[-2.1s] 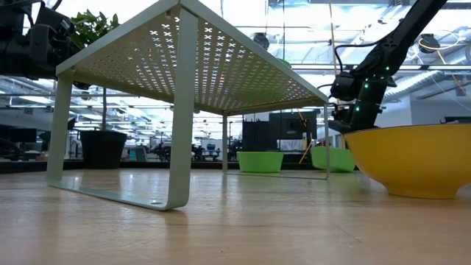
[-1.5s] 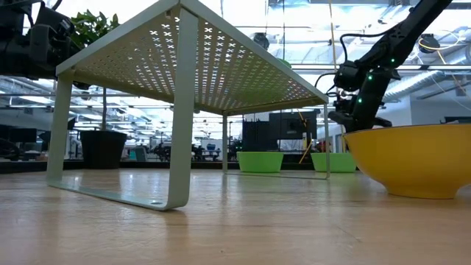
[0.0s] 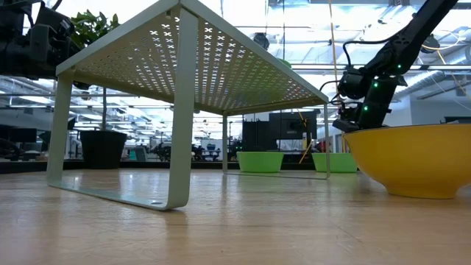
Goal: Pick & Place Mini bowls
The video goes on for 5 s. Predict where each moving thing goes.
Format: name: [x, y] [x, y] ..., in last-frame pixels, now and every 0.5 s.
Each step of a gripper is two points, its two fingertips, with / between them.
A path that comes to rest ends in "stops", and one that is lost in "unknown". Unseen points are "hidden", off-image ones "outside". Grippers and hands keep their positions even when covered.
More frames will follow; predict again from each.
green mini bowl: [336, 163] [336, 163] [341, 163] [341, 163] [336, 160] [314, 146] [293, 124] [273, 101] [258, 82] [240, 42] hidden
robot's right gripper: [353, 154]/[358, 155] [353, 155]/[359, 155] [359, 157]/[364, 157] [359, 156]/[359, 156] [350, 151]/[350, 151] [324, 136]/[324, 136] [301, 116]/[301, 116] [283, 95]/[283, 95] [268, 76]/[268, 76] [258, 46]/[258, 46] [243, 6]/[243, 6]

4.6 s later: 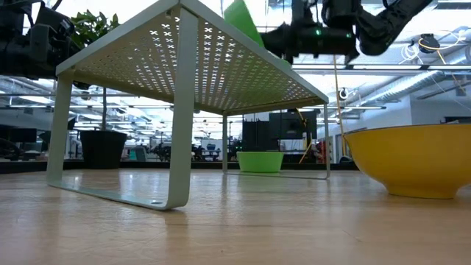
green mini bowl: [237, 32] hidden hidden [243, 14] [253, 33] [261, 41] [264, 48] [264, 53] [262, 65] [262, 73] [265, 69]
robot's right gripper: [255, 36]/[255, 36] [241, 0]/[241, 0] outside [248, 28]/[248, 28] [256, 48]/[256, 48] [262, 54]/[262, 54] [263, 60]/[263, 60] [265, 62]/[265, 62] [263, 60]/[264, 62] [262, 58]/[263, 63] [246, 41]/[247, 49]

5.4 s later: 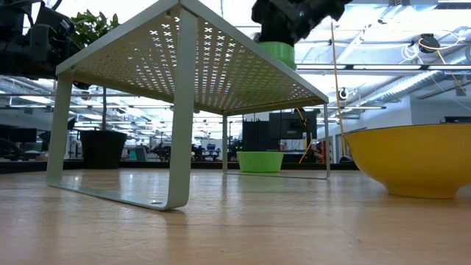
green mini bowl: [260, 162] [260, 162] [260, 162] [263, 162] [267, 162] [269, 162] [275, 161] [295, 161] [313, 162] stops
robot's right gripper: [247, 59]/[247, 64] [244, 43]/[245, 48] [275, 89]/[279, 91] [281, 137]/[288, 140] [277, 157]/[286, 159] [291, 141]/[300, 144] [283, 153]/[292, 154] [305, 164]/[315, 165] [328, 157]/[339, 154] [329, 158]/[341, 157] [329, 158]/[337, 157]

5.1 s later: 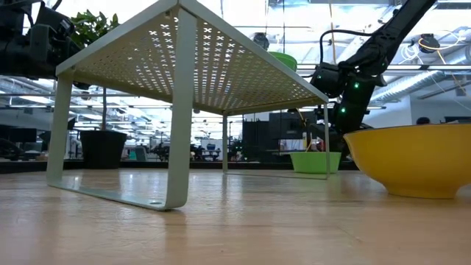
green mini bowl: [316, 162] [316, 162] [315, 162] [315, 162] [315, 162] [315, 162] [310, 161] [302, 159] stops
robot's right gripper: [329, 158]/[337, 157] [331, 158]/[336, 157] [331, 157]/[334, 157] [330, 161]/[331, 161] [330, 162]/[331, 162] [330, 162]/[332, 162] [323, 157]/[324, 157] [310, 146]/[311, 146] [308, 143]/[308, 143] [316, 140]/[324, 141] [316, 150]/[327, 152]

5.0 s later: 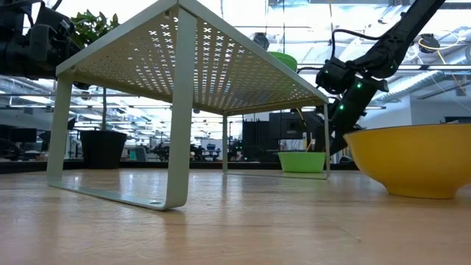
green mini bowl: [302, 162] [304, 162] [307, 162] [301, 155] [286, 133] [260, 81] [263, 73] [265, 65] stops
robot's right gripper: [316, 150]/[327, 152] [324, 157]/[333, 157] [322, 154]/[328, 155] [322, 155]/[322, 155] [296, 128]/[296, 128] [263, 68]/[263, 68] [253, 39]/[253, 39] [262, 60]/[262, 60] [263, 70]/[263, 70] [261, 68]/[261, 69] [260, 63]/[261, 69]

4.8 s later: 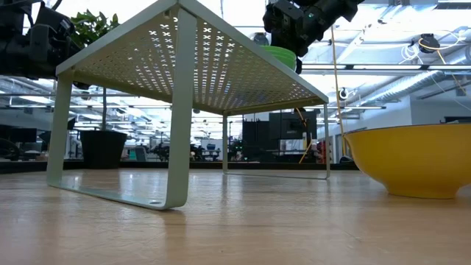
robot's right gripper: [260, 67]/[261, 69] [269, 36]/[271, 46] [331, 36]/[332, 47] [402, 98]/[406, 100] [424, 135]/[428, 137] [425, 150]/[430, 152] [413, 152]/[418, 154] [427, 152]/[428, 155] [436, 152]/[438, 155] [428, 147]/[431, 150] [421, 146]/[424, 148]

